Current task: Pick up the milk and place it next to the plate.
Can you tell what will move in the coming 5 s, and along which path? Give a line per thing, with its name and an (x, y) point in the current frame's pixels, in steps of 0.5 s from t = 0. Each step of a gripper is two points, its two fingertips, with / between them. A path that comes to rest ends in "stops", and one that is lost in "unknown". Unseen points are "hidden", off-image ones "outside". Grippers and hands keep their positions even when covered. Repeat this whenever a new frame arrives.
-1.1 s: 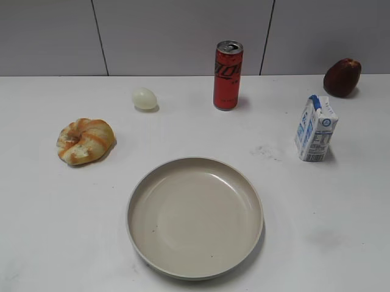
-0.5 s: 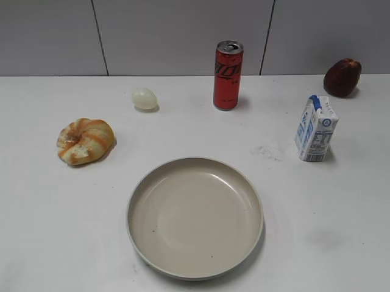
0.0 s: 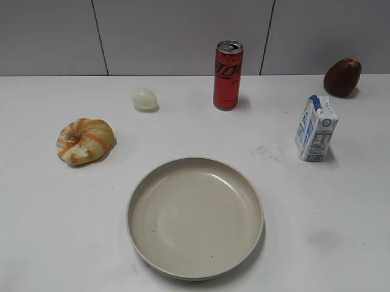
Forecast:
blue and white milk carton: (316, 128) (316, 128) (316, 128) (317, 129) (325, 120) (342, 96) (317, 166) (297, 187) (285, 193) (282, 191) (282, 191)
robot's right gripper: outside (352, 65)/outside (304, 93)/(338, 89) (302, 125)/(332, 121) (315, 126)/(329, 124) (331, 84)/(348, 81) (305, 156)/(325, 154) (283, 182)/(301, 182) (265, 181)/(299, 182) (266, 123)/(305, 120) (350, 80)/(389, 78)

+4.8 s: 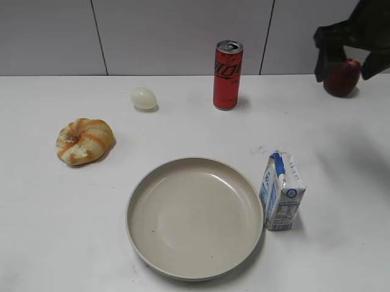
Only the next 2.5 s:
robot's right gripper: (325, 74)/(365, 72) (372, 81)/outside outside outside outside outside

